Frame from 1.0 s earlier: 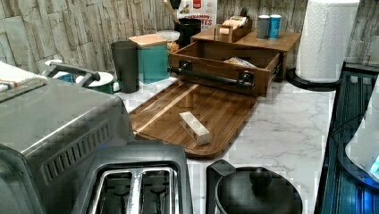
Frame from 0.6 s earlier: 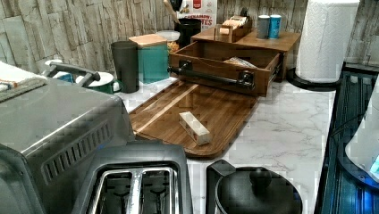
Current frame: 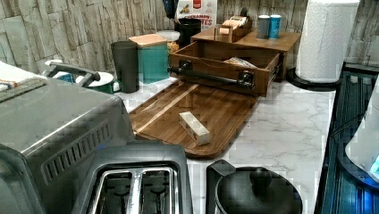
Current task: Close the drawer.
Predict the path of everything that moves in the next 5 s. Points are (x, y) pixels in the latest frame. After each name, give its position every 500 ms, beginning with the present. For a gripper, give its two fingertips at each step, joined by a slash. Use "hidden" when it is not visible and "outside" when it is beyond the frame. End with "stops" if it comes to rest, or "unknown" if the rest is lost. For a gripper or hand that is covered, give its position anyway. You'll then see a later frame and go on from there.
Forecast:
wooden drawer with black handle: (224, 67) (224, 67) (224, 67) (224, 67) (224, 67) (224, 67) (225, 66) (227, 65) (233, 61) (238, 58) (239, 57)
black robot gripper: (176, 23)/(179, 22) (178, 44)/(181, 42) (188, 70)/(191, 69) (188, 80)/(191, 78) (188, 85)/(192, 83) (189, 90)/(192, 88) (200, 91)/(204, 90) (213, 89)/(217, 87) (221, 76)/(224, 75) (226, 69)/(230, 68) (226, 67)/(229, 66)

